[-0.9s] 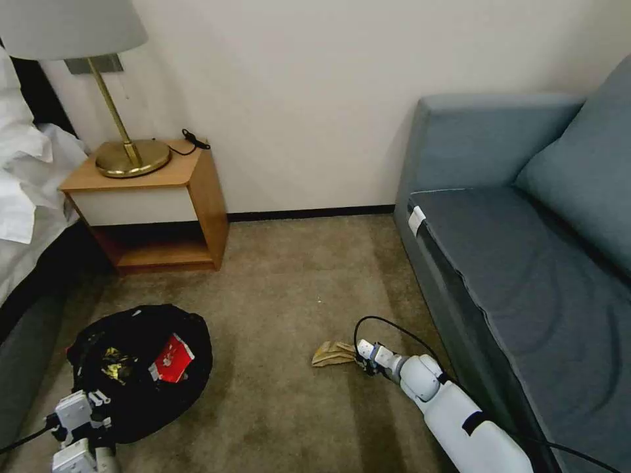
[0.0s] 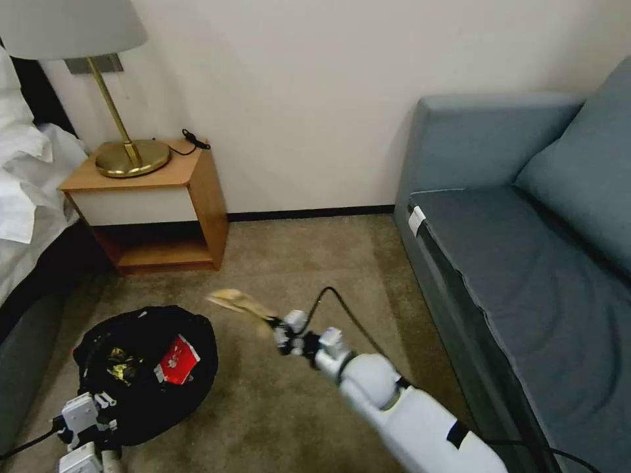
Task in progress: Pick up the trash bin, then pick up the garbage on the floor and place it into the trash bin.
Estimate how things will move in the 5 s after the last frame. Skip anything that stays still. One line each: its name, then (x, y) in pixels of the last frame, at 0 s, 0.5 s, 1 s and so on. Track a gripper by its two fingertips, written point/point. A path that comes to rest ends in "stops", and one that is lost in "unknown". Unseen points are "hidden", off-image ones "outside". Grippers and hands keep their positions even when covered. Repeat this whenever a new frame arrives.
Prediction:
trash bin with black liner: (146, 374) (155, 373) (163, 371) (163, 371) (154, 367) (138, 360) (135, 358) (142, 353) (149, 349) stops
crumpled brown paper: (244, 308) (149, 346) (173, 351) (178, 352) (172, 345) (155, 335) (145, 338) (149, 340) (153, 343) stops
red and white package: (177, 361) (186, 355) (197, 356) (195, 357) (187, 352) (167, 348) (151, 357) hidden hidden hidden hidden
gold foil wrapper: (122, 367) (128, 366) (138, 363) (139, 364) (139, 365) (141, 365) hidden hidden hidden hidden hidden
robot's left gripper: (88, 378)/(90, 377) (101, 377)/(103, 376) (107, 375)/(109, 374) (109, 377)/(111, 376) (101, 376)/(102, 375) (88, 391)/(89, 390) (110, 411)/(110, 410) (106, 408)/(112, 391) (48, 390)/(77, 350) (91, 340)/(146, 321) (126, 334)/(178, 322)
robot's right gripper: (265, 319)/(265, 319) (177, 360)/(177, 360) (197, 364)/(197, 364) (207, 353)/(199, 359) (227, 325)/(196, 343) (289, 294)/(252, 301) (307, 289)/(271, 293) (313, 290)/(276, 294) (312, 287)/(276, 294) (336, 291)/(300, 295) (358, 290)/(322, 288)

